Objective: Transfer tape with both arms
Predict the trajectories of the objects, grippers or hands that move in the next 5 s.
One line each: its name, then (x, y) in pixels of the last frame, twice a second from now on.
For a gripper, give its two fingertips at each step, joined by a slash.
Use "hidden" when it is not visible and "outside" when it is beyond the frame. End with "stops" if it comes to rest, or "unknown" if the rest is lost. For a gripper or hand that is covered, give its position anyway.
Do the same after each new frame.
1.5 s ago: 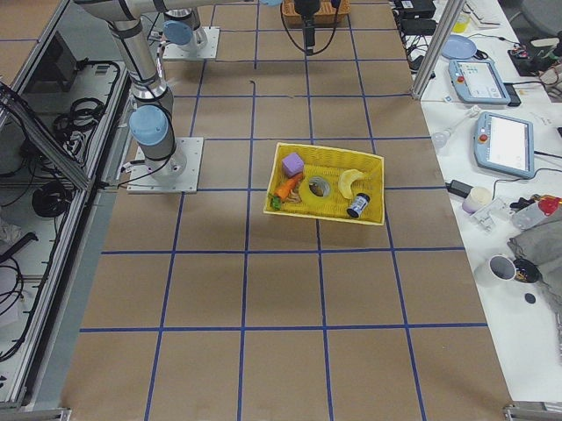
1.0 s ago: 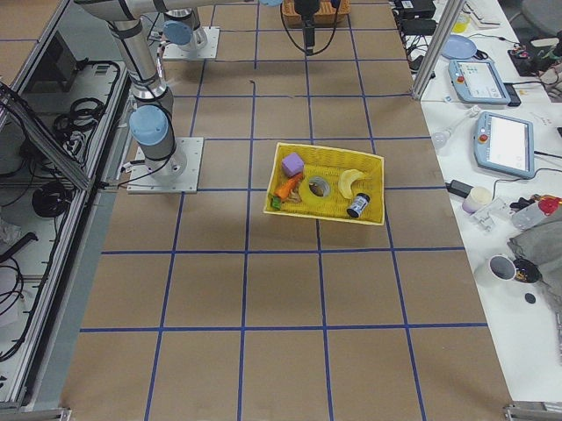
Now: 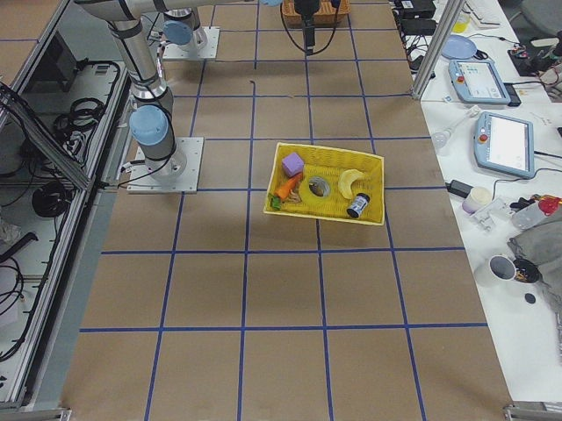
yellow tape roll: (315, 190) (315, 190) (315, 190) (315, 190) (315, 190) (315, 190) (315, 190) (319, 178) (326, 156) (332, 135) (327, 116)
robot's right gripper: (307, 39)/(310, 55) (307, 40)/(309, 55) (307, 39)/(309, 55) (309, 44)/(311, 61) (314, 80)/(321, 99) (306, 135)/(317, 155) (302, 166)/(316, 184) (303, 175)/(311, 186) (309, 174)/(312, 178) (325, 132)/(328, 135) (322, 90)/(325, 94)

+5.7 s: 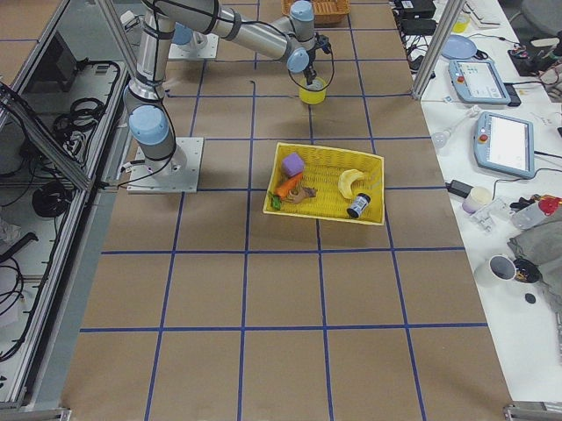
yellow tape roll: (313, 91) (311, 92) (310, 92) (309, 92) (309, 92) (309, 92) (309, 92) (310, 92) (311, 90) (316, 81) (327, 50)
robot's left gripper: outside/(308, 2) outside/(308, 2) outside/(308, 2) outside/(309, 5) (310, 18)/(312, 29) (313, 49)/(315, 60) (315, 67)/(317, 78) (311, 77)/(312, 88) (310, 83)/(311, 90) (315, 77)/(316, 79) (326, 38)/(326, 40)
robot's right gripper: (307, 81)/(309, 84) (305, 82)/(307, 85) (310, 63)/(317, 76) (313, 58)/(316, 73) (313, 52)/(314, 69) (313, 49)/(314, 65) (314, 47)/(315, 64) stops

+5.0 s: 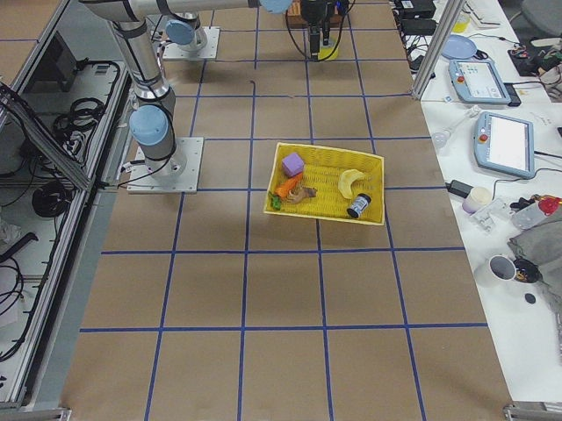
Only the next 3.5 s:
yellow tape roll: (327, 50) hidden hidden hidden hidden (326, 8) stops
robot's left gripper: (325, 42)/(325, 44) (321, 7)/(321, 9) outside outside outside outside/(321, 1) outside/(318, 3) outside/(306, 1)

